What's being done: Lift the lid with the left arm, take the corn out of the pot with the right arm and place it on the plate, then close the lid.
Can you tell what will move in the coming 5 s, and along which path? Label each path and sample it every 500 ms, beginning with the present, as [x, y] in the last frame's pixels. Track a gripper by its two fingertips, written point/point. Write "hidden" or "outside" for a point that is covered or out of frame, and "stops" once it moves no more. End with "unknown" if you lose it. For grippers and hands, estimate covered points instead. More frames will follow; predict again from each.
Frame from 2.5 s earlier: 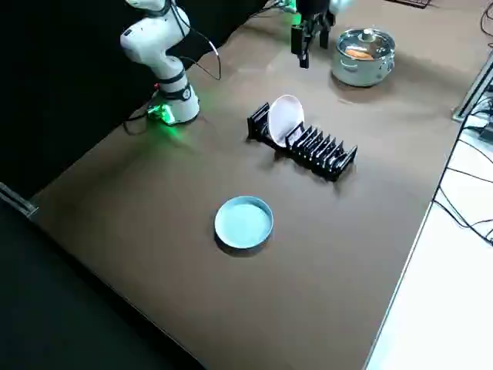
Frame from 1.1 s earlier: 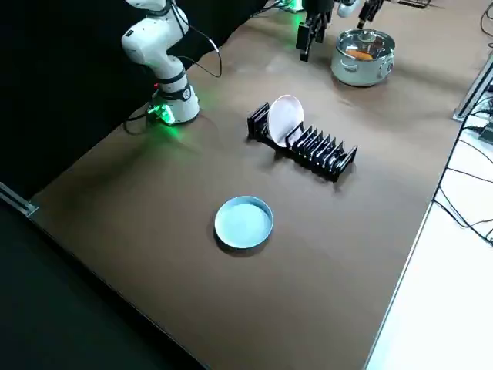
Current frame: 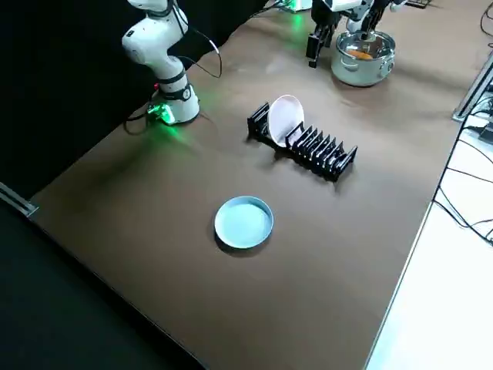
glass pot lid: [366, 43] [378, 30] [390, 17] [403, 5] [414, 0] stops
left gripper: [313, 67]/[327, 47] [318, 50]/[332, 31] [323, 34]/[338, 15] [331, 27]/[345, 11] [343, 39]/[354, 26] [349, 40]/[359, 28] [354, 42]/[365, 29] [356, 46]/[367, 33] [354, 52]/[364, 40] [353, 58]/[362, 46] [352, 61]/[361, 50]

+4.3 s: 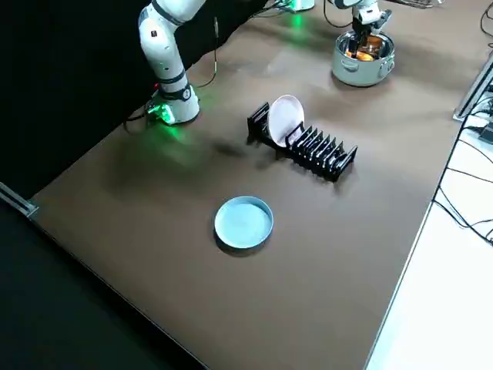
glass pot lid: [412, 0] [412, 0] [412, 0] [405, 3] [395, 7] [386, 14] [376, 28] [367, 41] stops
orange corn cob: [359, 55] [359, 55] [360, 55] [367, 44] [378, 29] [373, 41] [340, 106] [307, 171] hidden hidden hidden
left gripper: [353, 57]/[363, 45] [352, 61]/[362, 49] [353, 60]/[360, 51] [360, 49]/[366, 41] [370, 35]/[376, 27] [364, 49]/[371, 39] [330, 116]/[338, 103] [296, 184]/[305, 168] [270, 205]/[280, 189] [245, 223]/[256, 208] [239, 226]/[251, 210]
right gripper: outside outside outside outside outside [384, 8]/[391, 4] [375, 21]/[381, 17] [366, 34]/[372, 29] [367, 36]/[374, 30] [368, 37]/[376, 29] outside

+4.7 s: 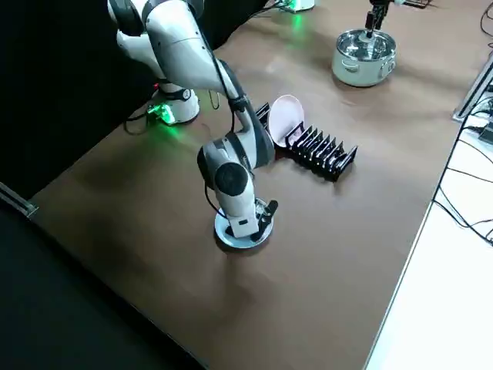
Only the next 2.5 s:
left gripper: [233, 232]/[245, 217] [245, 220]/[255, 205] [256, 209]/[266, 193] [271, 153]/[283, 135] [287, 91]/[301, 71] [301, 33]/[317, 11]

